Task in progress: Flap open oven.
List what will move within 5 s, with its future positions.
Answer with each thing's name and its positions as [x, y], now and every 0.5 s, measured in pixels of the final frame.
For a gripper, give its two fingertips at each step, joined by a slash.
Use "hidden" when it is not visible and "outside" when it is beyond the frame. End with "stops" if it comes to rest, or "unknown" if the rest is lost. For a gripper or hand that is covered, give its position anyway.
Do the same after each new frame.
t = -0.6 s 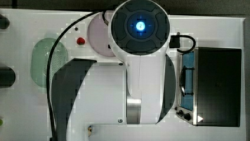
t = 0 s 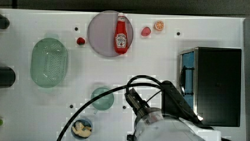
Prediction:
blue oven door with black handle: [187, 81] [187, 81] [187, 81] [187, 81] [187, 81] [187, 81] [187, 81] [187, 81] [182, 80] [173, 80] [167, 80]
gripper: [154, 125]/[136, 100] [147, 113]/[140, 103] [159, 111]/[153, 104] [200, 106]/[192, 102] [206, 87]/[198, 86] [199, 86]/[191, 85] [195, 82]/[189, 82] [195, 84]/[188, 84] [186, 83]/[180, 83] [168, 80]/[162, 81] [153, 84]/[149, 85]

